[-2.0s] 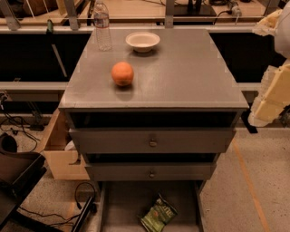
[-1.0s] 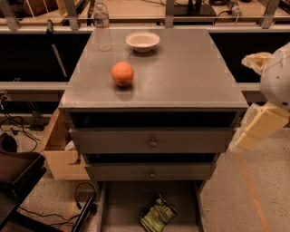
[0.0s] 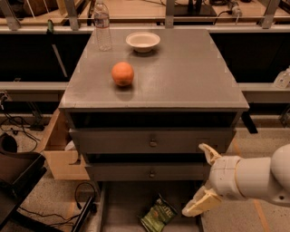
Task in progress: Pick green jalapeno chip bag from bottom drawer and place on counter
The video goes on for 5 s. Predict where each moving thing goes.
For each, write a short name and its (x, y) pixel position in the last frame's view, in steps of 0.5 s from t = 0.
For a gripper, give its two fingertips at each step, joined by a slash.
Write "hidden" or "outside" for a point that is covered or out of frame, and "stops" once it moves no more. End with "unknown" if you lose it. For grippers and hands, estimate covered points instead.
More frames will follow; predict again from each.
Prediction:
robot gripper: (184, 213)/(200, 145) (178, 218)/(195, 156) (172, 222)/(189, 167) (168, 225)/(186, 176) (166, 227)/(183, 182) (163, 230)/(178, 190) (161, 230)/(174, 198) (158, 230)/(171, 194) (159, 226)/(169, 191) (158, 226)/(169, 192) (155, 228)/(168, 196)

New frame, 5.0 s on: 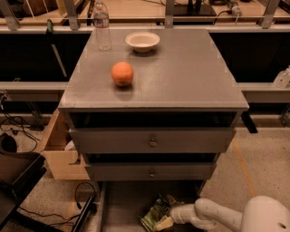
green jalapeno chip bag: (158, 215) (154, 217) (151, 218) (149, 219) (149, 218) (159, 213) (171, 199) (180, 187) (183, 184) (185, 175) (190, 157)
robot gripper: (155, 228)/(168, 196) (154, 222)/(162, 202) (154, 218)/(159, 206) (154, 215)/(157, 208) (154, 215)/(157, 208) (163, 207)/(166, 199) (177, 192)/(179, 185) (187, 180)/(190, 174) (190, 176)/(193, 170) (193, 168)/(197, 162) (200, 150)/(204, 144)

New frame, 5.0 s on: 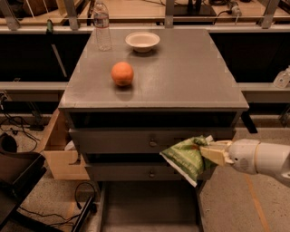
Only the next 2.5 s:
green jalapeno chip bag: (190, 157) (199, 119) (208, 79) (206, 64) (203, 62) (201, 62)
robot gripper: (200, 150)/(204, 144) (212, 112)/(216, 106) (221, 73)/(226, 67) (218, 59)/(223, 53) (214, 57)/(219, 51) (212, 56)/(217, 50)

